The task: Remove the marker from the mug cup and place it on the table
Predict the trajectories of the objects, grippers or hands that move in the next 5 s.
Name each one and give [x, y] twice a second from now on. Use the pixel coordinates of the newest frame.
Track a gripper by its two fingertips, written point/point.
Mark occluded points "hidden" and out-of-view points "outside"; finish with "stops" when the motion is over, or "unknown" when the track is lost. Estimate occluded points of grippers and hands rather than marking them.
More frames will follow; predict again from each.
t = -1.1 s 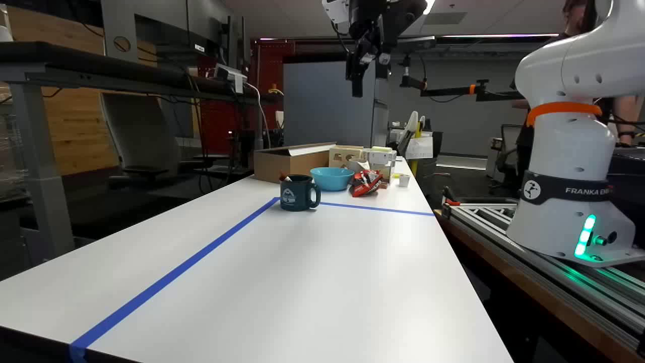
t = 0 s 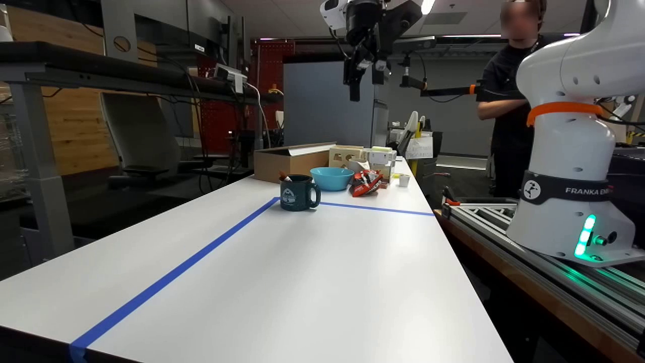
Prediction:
gripper: [356, 101]/[378, 87] [347, 117]/[362, 107] [339, 126]/[349, 121] [329, 140]/[336, 138] [317, 148]/[320, 150] [307, 152]/[309, 156] [299, 160]/[298, 164] [294, 169]/[294, 173] [294, 176]/[293, 179] [291, 177]/[290, 180] [291, 180]/[290, 182]

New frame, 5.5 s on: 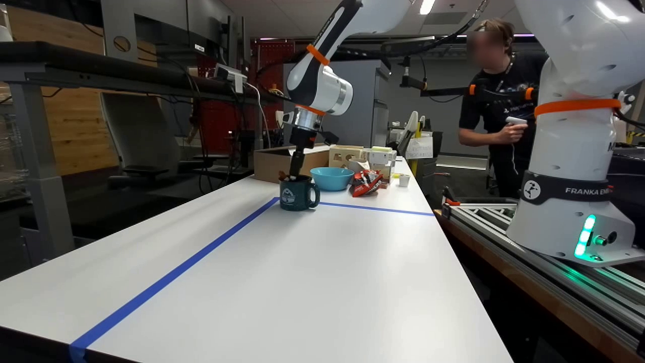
red-capped marker: [293, 189] [292, 180] [291, 171] [259, 156] [226, 150] [190, 193] [195, 217] [198, 230] [198, 235] [203, 233] [213, 221]
gripper: [292, 185]/[292, 188] [291, 185]/[291, 186] [289, 169]/[289, 170] [276, 143]/[276, 144] [225, 146]/[223, 147] [192, 193]/[188, 195] [199, 216]/[196, 218] [201, 228]/[197, 231] [199, 235]/[195, 238] [199, 222]/[185, 235] [194, 186]/[174, 197]

